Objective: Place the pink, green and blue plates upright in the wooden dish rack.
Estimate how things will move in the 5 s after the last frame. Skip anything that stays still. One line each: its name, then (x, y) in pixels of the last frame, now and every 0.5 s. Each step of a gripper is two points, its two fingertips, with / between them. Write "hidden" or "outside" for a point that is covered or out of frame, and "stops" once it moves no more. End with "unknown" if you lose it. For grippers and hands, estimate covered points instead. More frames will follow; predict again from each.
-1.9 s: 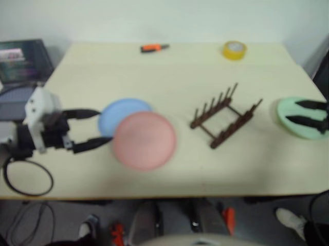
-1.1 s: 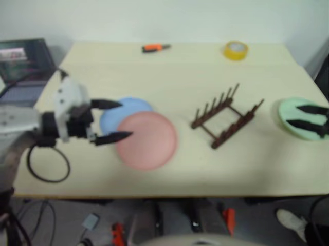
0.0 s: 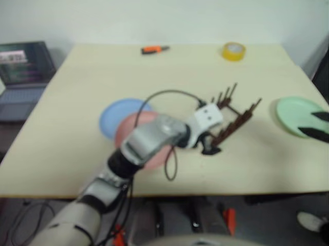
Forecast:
wooden dish rack: (224, 118) (224, 118) (224, 118) (226, 117) (227, 114) (227, 110) (229, 111) (235, 110) (234, 111) stops
left gripper: (222, 150)/(214, 128) (216, 152)/(209, 131) (218, 152)/(211, 134) (218, 146)/(213, 136) (213, 138)/(210, 132) (204, 130)/(203, 124) (204, 128)/(203, 122) (210, 127)/(210, 121) (211, 129)/(211, 115) (211, 126)/(211, 108) (213, 131)/(213, 111)
right gripper: (298, 128)/(311, 113) (297, 129)/(310, 114) (296, 131)/(310, 116) (292, 134)/(306, 119) (290, 133)/(305, 120) (288, 132)/(303, 118) (287, 132)/(302, 119) (284, 132)/(299, 119) (281, 132)/(296, 120) (277, 131)/(287, 122) (274, 127)/(285, 126)

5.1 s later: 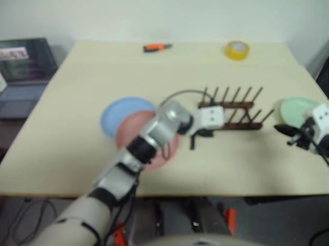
wooden dish rack: (233, 112) (233, 112) (233, 112) (230, 109) (222, 102) (218, 98) (218, 97) (218, 96) (218, 96) (220, 96) (225, 95)
green plate: (308, 119) (308, 119) (308, 119) (302, 116) (297, 114) (297, 114) (297, 114) (297, 114) (297, 114) (298, 114) (304, 116)
left gripper: (215, 135)/(214, 114) (217, 136)/(216, 114) (218, 136)/(217, 115) (217, 130)/(214, 111) (210, 122)/(206, 104) (207, 118)/(202, 100) (206, 117)/(201, 99) (206, 116)/(201, 98) (207, 115)/(201, 97) (210, 111)/(204, 92) (209, 112)/(202, 91)
right gripper: (273, 127)/(288, 126) (259, 139)/(277, 131) (255, 132)/(272, 124) (247, 127)/(267, 118) (238, 120)/(258, 112) (230, 116)/(250, 108) (229, 115)/(249, 107) (228, 114)/(249, 106) (228, 114)/(249, 106) (230, 116)/(250, 108) (246, 123)/(264, 114)

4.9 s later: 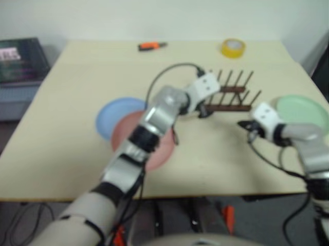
pink plate: (143, 140) (144, 139) (144, 139) (144, 139) (144, 139) (144, 139) (143, 136) (154, 117) (189, 78) (200, 71) (198, 76)
left gripper: (214, 112)/(207, 92) (192, 111)/(184, 88) (167, 112)/(158, 91) (146, 112)/(136, 92) (139, 120)/(129, 103) (134, 115)/(130, 109) (134, 110)/(131, 106) (141, 90)/(138, 87) (166, 55)/(163, 52) (175, 52)/(173, 48) (174, 56)/(172, 52)
right gripper: (237, 123)/(255, 115) (282, 125)/(299, 110) (283, 124)/(301, 105) (272, 123)/(287, 103) (269, 124)/(283, 103) (268, 124)/(282, 104) (264, 125)/(277, 104) (245, 124)/(256, 100) (213, 124)/(220, 91) (199, 125)/(203, 98) (198, 113)/(204, 99)

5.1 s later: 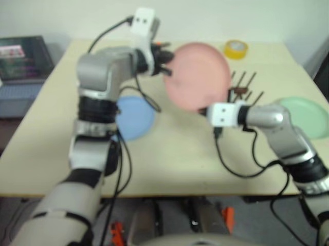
pink plate: (197, 77) (202, 74) (209, 60) (235, 29) (272, 5) (277, 22) (275, 38) (269, 49) (270, 51) (271, 59) (268, 58)
left gripper: (174, 56)/(172, 52) (178, 66)/(175, 63) (172, 48)/(153, 29) (174, 73)/(160, 45) (170, 88)/(158, 60) (168, 95)/(155, 67) (167, 99)/(156, 69) (167, 104)/(156, 73) (167, 105)/(156, 74) stops
right gripper: (198, 111)/(205, 99) (200, 103)/(203, 98) (206, 93)/(208, 90) (225, 58)/(229, 54) (272, 10)/(275, 9) (290, 9)/(291, 7) (287, 27)/(288, 25) (281, 39)/(282, 37) (281, 42)/(282, 39) (279, 51)/(280, 49) (276, 50)/(277, 48)

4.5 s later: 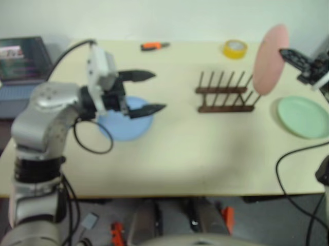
pink plate: (271, 59) (268, 58) (265, 56) (265, 62) (265, 67) (264, 75) (264, 82) (269, 83) (272, 83) (263, 81) (264, 81)
left gripper: (167, 106)/(157, 75) (167, 106)/(157, 76) (167, 106)/(157, 76) (167, 107)/(157, 77) (168, 108)/(158, 79) (168, 109)/(158, 79) (168, 109)/(158, 79) (170, 110)/(161, 81) (172, 111)/(163, 82) stops
right gripper: (279, 51)/(280, 49) (276, 50)/(277, 48) (272, 50)/(273, 48) (272, 55)/(273, 53) (273, 58)/(276, 56) (278, 59)/(288, 56) (282, 73)/(299, 67) (282, 88)/(299, 79) (275, 96)/(295, 86) (265, 84)/(281, 70) (290, 104)/(306, 91)

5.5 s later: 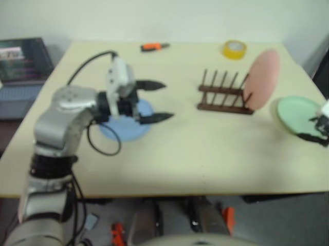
green plate: (306, 117) (305, 117) (304, 118) (305, 119) (315, 109) (328, 55) (311, 23) (276, 19) (255, 27) (247, 41) (241, 54)
left gripper: (175, 115)/(167, 86) (174, 118)/(167, 90) (175, 120)/(168, 91) (175, 119)/(167, 91) (176, 117)/(168, 88) (177, 115)/(170, 86) (177, 109)/(169, 80) (175, 108)/(166, 79) (174, 109)/(164, 79) (173, 109)/(163, 80) (172, 110)/(162, 81)
right gripper: (296, 135)/(308, 120) (293, 145)/(304, 131) (290, 142)/(299, 131) (294, 137)/(298, 134) (304, 121)/(308, 119) (322, 73)/(326, 72) (303, 39)/(311, 35) (276, 19)/(281, 16) (259, 21)/(263, 19) (251, 35)/(255, 33) (245, 47)/(249, 46)

